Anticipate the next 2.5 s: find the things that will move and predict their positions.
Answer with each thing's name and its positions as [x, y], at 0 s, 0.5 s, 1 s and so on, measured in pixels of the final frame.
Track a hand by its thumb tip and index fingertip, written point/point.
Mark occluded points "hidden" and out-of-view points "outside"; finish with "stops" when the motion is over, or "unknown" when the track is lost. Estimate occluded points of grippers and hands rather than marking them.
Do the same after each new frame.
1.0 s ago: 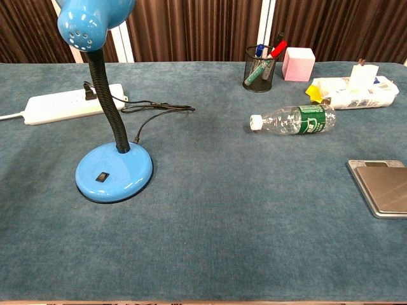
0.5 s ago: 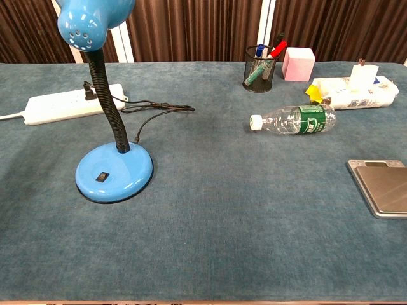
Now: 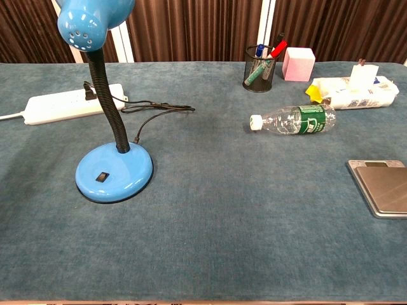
left robot hand: outside outside [9, 150]/[29, 115] [50, 204]/[94, 172] [65, 201]/[107, 170] [68, 206]/[110, 173]

